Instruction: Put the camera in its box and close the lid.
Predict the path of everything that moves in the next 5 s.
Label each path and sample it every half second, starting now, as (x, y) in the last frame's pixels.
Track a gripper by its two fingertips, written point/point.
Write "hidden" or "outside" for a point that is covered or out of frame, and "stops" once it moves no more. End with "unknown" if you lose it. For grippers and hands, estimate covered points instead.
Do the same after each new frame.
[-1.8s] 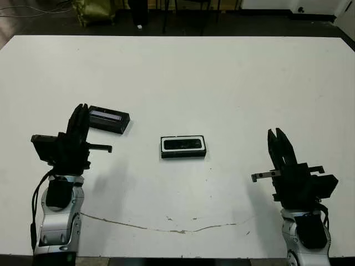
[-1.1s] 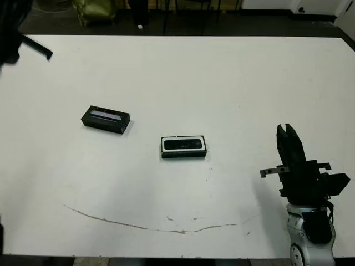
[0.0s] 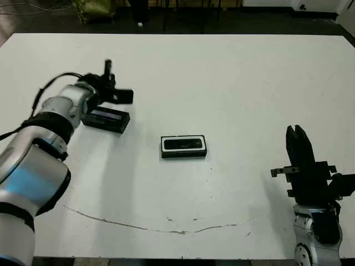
black box lid: (105, 120) (105, 120) (109, 122) (109, 127) (109, 131) (109, 134) (106, 133) (105, 132) (101, 130) stops
left gripper: (102, 105)/(104, 107) (107, 113)/(109, 115) (112, 117)/(114, 119) (119, 123)/(120, 125) (121, 131)/(122, 134) (124, 139)/(124, 141) (126, 143)/(125, 146) (120, 143)/(119, 146) (116, 145)/(115, 148) (116, 156)/(115, 159) (120, 154)/(120, 157)
right gripper: (290, 126)/(297, 125) (289, 129)/(296, 128) (288, 131)/(295, 130) (291, 132)/(298, 131) (289, 133)/(296, 133) (288, 134)/(295, 134) (287, 135)/(295, 135) (287, 135)/(295, 135) (287, 136)/(294, 135) (287, 139)/(294, 138) (285, 139)/(292, 139)

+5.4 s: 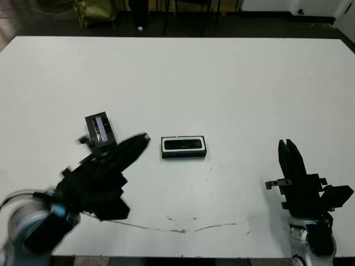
black box lid: (101, 130) (101, 130) (101, 130) (101, 130) (101, 130) (101, 130) (101, 130) (101, 130) (101, 130) (99, 131) (93, 132)
left gripper: (145, 134)/(149, 138) (91, 106)/(107, 112) (75, 93)/(113, 110) (66, 99)/(113, 106) (59, 108)/(106, 105) (72, 116)/(115, 112) (80, 123)/(117, 118) (78, 128)/(117, 121) (77, 133)/(117, 125) (78, 138)/(113, 129) (79, 137)/(106, 130)
right gripper: (281, 140)/(288, 139) (278, 140)/(285, 139) (276, 139)/(283, 138) (274, 139)/(281, 138) (272, 139)/(279, 139) (271, 138)/(278, 138) (272, 137)/(278, 137) (270, 137)/(277, 137) (268, 137)/(275, 136) stops

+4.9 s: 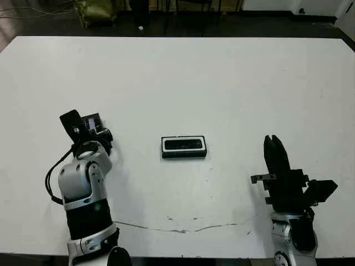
black box lid: (93, 132) (92, 133) (86, 91) (122, 80) (150, 95) (170, 114) (172, 123) (178, 124) (180, 128) (182, 134) (184, 138)
left gripper: (79, 136)/(106, 130) (78, 138)/(105, 132) (65, 95)/(103, 98) (110, 70)/(131, 96) (144, 83)/(153, 111) (166, 101)/(168, 127) (168, 110)/(171, 135) (173, 112)/(176, 136) (174, 116)/(178, 140) (175, 122)/(179, 147) (176, 127)/(181, 152)
right gripper: (267, 136)/(273, 135) (267, 138)/(274, 137) (269, 141)/(276, 140) (268, 144)/(274, 143) (267, 145)/(273, 144) (265, 146)/(272, 145) stops

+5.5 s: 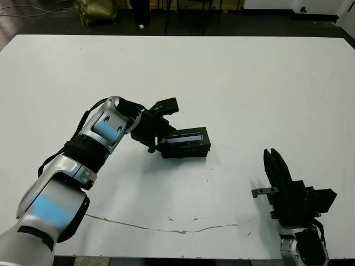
left gripper: (177, 131)/(182, 156) (179, 132)/(183, 158) (181, 133)/(185, 159) (185, 134)/(190, 160) (191, 134)/(198, 160) (187, 126)/(196, 158) (187, 110)/(200, 139) (177, 96)/(194, 117) (157, 90)/(176, 97) (163, 103)/(176, 107) (169, 116)/(177, 118)

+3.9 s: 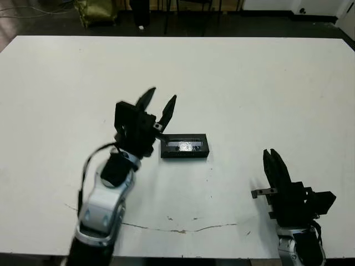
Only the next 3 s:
left gripper: (155, 87)/(176, 95) (161, 100)/(176, 105) (168, 113)/(177, 116) (173, 124)/(177, 125) (169, 123)/(174, 124) (133, 107)/(138, 108) (63, 88)/(69, 87)
right gripper: (265, 150)/(272, 149) (266, 149)/(272, 148) (266, 148)/(273, 147) (266, 148)/(273, 147) (266, 148)/(273, 148) (270, 143)/(277, 142) (283, 124)/(292, 124)

